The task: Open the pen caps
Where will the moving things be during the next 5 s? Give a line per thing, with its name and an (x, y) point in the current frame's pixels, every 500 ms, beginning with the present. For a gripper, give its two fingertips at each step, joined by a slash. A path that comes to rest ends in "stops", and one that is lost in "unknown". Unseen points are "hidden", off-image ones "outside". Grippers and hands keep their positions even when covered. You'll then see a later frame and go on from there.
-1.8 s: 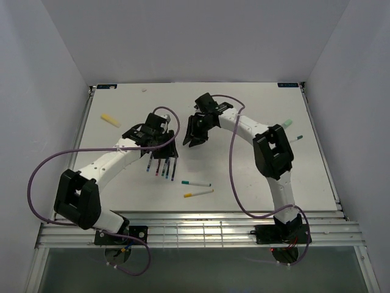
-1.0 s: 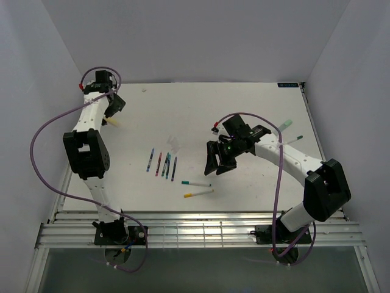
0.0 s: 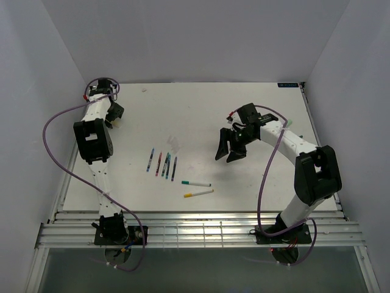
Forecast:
yellow highlighter body: (112, 121) (125, 119) (138, 117) (173, 131) (185, 159) (187, 157) (188, 157) (189, 151) (192, 148) (194, 164) (192, 163)
yellow highlighter cap: hidden hidden hidden (173, 120) (189, 145) (191, 144) (192, 145) (193, 139) (193, 131) (193, 123) (208, 138)
robot's left gripper: (111, 128)/(119, 118) (112, 127)/(115, 125) (119, 129)/(122, 127) (176, 142)/(179, 141) (183, 164)/(187, 163) (187, 162)/(190, 162) (187, 163)/(191, 163) (188, 157)/(191, 157) (192, 156)/(194, 156) (192, 169)/(195, 168) (191, 168)/(194, 167)
robot's right gripper: (216, 159)/(226, 161) (218, 158)/(228, 160) (220, 156)/(230, 158) (213, 147)/(222, 150) (200, 142)/(208, 147) (190, 148)/(198, 152) (187, 147)/(189, 149) (190, 140)/(193, 142) (188, 131)/(190, 132) (187, 114)/(190, 116) (205, 141)/(208, 142)

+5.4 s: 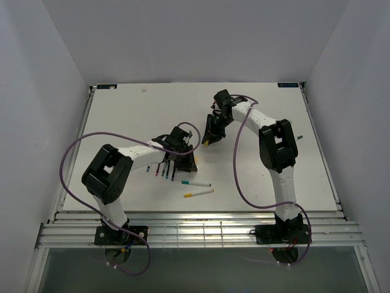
yellow highlighter cap: (207, 142) (202, 148) (200, 147) (196, 146) (196, 146) (196, 146) (196, 146) (196, 146) (196, 146) hidden (196, 146)
pale green highlighter body: hidden (282, 128) (282, 128) (282, 128) (282, 128) (282, 128) (282, 128) (276, 125) (241, 113) (208, 142) (204, 151)
pale green highlighter cap: (288, 123) (288, 123) (288, 123) (288, 123) (288, 123) (288, 123) (288, 123) (283, 119) (253, 100) hidden hidden
robot's left gripper: (193, 170)/(196, 170) (194, 169)/(198, 169) (193, 169)/(200, 168) (187, 170)/(195, 170) (186, 154)/(196, 155) (184, 158)/(195, 159) (185, 156)/(196, 157) (185, 158)/(195, 158) (192, 152)/(202, 151) (194, 156)/(204, 154) (196, 156)/(205, 154)
robot's right gripper: (202, 144)/(205, 145) (198, 150)/(201, 151) (196, 148)/(201, 149) (196, 136)/(204, 139) (258, 101)/(267, 106) (279, 112)/(291, 120) (283, 122)/(293, 129) (285, 122)/(288, 125) (237, 100)/(241, 102) (204, 132)/(208, 133) (201, 139)/(205, 140)

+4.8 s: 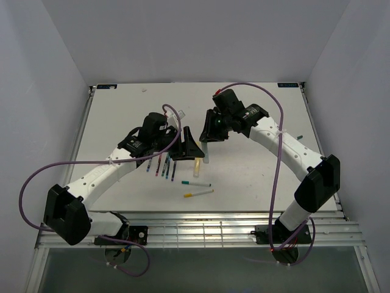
pale green highlighter body: (205, 151) (201, 151) (196, 152) (195, 153) (194, 147) (195, 147) (197, 149) (196, 148) (194, 147) (195, 137) (191, 153)
pale green highlighter cap: hidden hidden (197, 140) (196, 140) (193, 134) (194, 133) (197, 135) (195, 134) (194, 134) (194, 123) (196, 140)
robot's left gripper: (195, 157)/(204, 155) (199, 158)/(207, 155) (201, 158)/(203, 157) (201, 159)/(202, 158) (202, 153)/(202, 152) (205, 153)/(205, 152) (204, 157)/(204, 156) (202, 154)/(202, 154) (201, 153)/(201, 153) (201, 143)/(202, 143) (196, 160)/(197, 160)
robot's right gripper: (201, 139)/(206, 140) (197, 139)/(201, 140) (195, 139)/(199, 140) (193, 140)/(197, 141) (191, 133)/(193, 135) (187, 129)/(188, 131) (183, 130)/(184, 133) (185, 132)/(185, 133) (184, 132)/(184, 133) (185, 122)/(188, 123) (187, 139)/(189, 141)

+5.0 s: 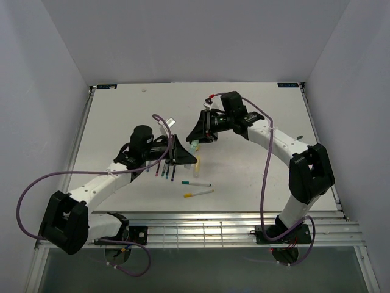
pale green highlighter body: (191, 154) (191, 152) (182, 151) (176, 157) (174, 162) (174, 163) (185, 165) (194, 166) (203, 167) (208, 169) (211, 172)
pale green highlighter cap: (196, 142) (197, 125) (211, 143) (211, 148) (209, 146) stops
robot's left gripper: (196, 160)/(197, 160) (198, 157)/(198, 157) (188, 154)/(189, 153) (182, 162)/(183, 161) (180, 168)/(181, 167) (180, 169)/(181, 168) (189, 171)/(191, 171) (207, 170)/(209, 170) (208, 174)/(210, 174) stops
robot's right gripper: (187, 139)/(189, 141) (190, 121)/(192, 123) (208, 145)/(212, 146) (208, 149)/(212, 150) (206, 147)/(210, 147) (203, 147)/(210, 148) (207, 135)/(218, 137) (240, 144)/(259, 149) (245, 148)/(264, 153) (247, 154)/(267, 159) (246, 157)/(265, 162)

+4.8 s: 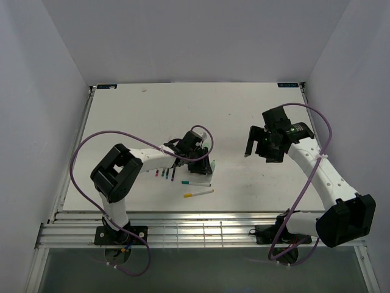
thin white marker body: hidden hidden hidden (291, 141) (290, 140) (290, 140) (269, 135) (233, 137) (223, 155) (219, 156) (217, 156)
robot's left gripper: (206, 173)/(212, 172) (206, 165)/(212, 165) (200, 150)/(207, 151) (192, 164)/(199, 166) (192, 166)/(199, 167) (186, 167)/(194, 169) (188, 161)/(198, 163) (207, 163)/(217, 164) (217, 159)/(226, 159) (220, 159)/(223, 159) (216, 161)/(221, 160)
robot's right gripper: (247, 155)/(266, 160) (253, 154)/(271, 162) (284, 139)/(299, 151) (293, 131)/(307, 143) (291, 133)/(305, 144) (296, 135)/(300, 139) (278, 133)/(279, 134) (235, 123)/(236, 124) (222, 143)/(223, 143) (218, 144)/(219, 144) (218, 143)/(219, 143)

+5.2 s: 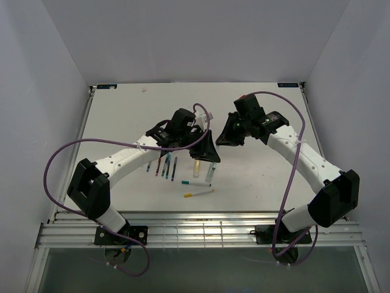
thin white marker body: (216, 156) (214, 157) (211, 156) (207, 155) (209, 150) (210, 154) (210, 166) (216, 162) (219, 158) (223, 164) (225, 165)
dark green marker cap: hidden hidden hidden hidden hidden hidden (221, 134) (226, 143) (230, 142) (234, 143) hidden
robot's left gripper: (217, 161)/(220, 160) (216, 162)/(218, 162) (213, 161)/(214, 161) (210, 160)/(211, 160) (208, 146)/(209, 146) (206, 152)/(208, 153) (208, 170)/(210, 171) (214, 165)/(215, 165) (219, 162)/(220, 162) (226, 171)/(228, 171) (229, 168)/(230, 168)
robot's right gripper: (217, 142)/(218, 143) (214, 141)/(219, 143) (212, 143)/(213, 143) (207, 139)/(207, 139) (216, 127)/(217, 128) (219, 135)/(220, 136) (221, 133)/(222, 134) (227, 141)/(228, 142) (228, 139)/(230, 139) (233, 140)/(235, 140) (233, 148)/(234, 148)

